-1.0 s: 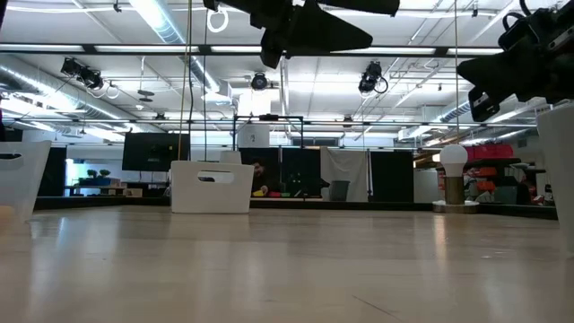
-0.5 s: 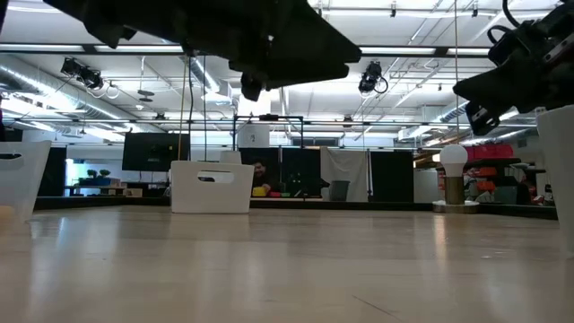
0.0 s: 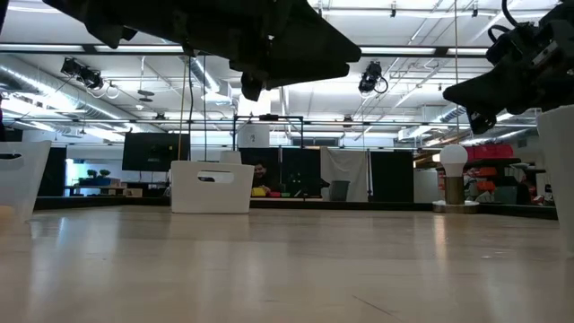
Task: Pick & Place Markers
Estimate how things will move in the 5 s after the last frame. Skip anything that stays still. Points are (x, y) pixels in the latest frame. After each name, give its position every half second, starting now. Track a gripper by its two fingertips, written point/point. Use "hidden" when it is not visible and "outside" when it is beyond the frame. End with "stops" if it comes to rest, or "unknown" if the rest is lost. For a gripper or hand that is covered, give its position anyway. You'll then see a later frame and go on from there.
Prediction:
robot's left gripper: (347, 70)/(357, 56) (346, 66)/(356, 51) (337, 64)/(348, 49) (346, 52)/(352, 44) (250, 45)/(250, 45) (178, 53)/(178, 53) (152, 59)/(152, 59) (147, 89)/(146, 88) (152, 87)/(151, 85) (152, 86)/(151, 84) (138, 73)/(136, 72)
robot's right gripper: (446, 92)/(444, 94) (447, 83)/(445, 85) (457, 71)/(455, 73) (454, 80)/(452, 82) stops

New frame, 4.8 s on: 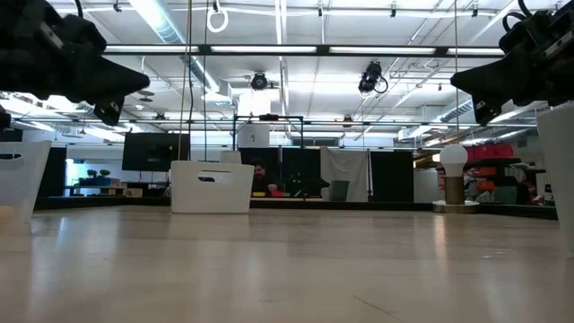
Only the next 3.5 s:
robot's left gripper: (150, 85)/(148, 83) (137, 75)/(134, 73) (136, 61)/(134, 58) stops

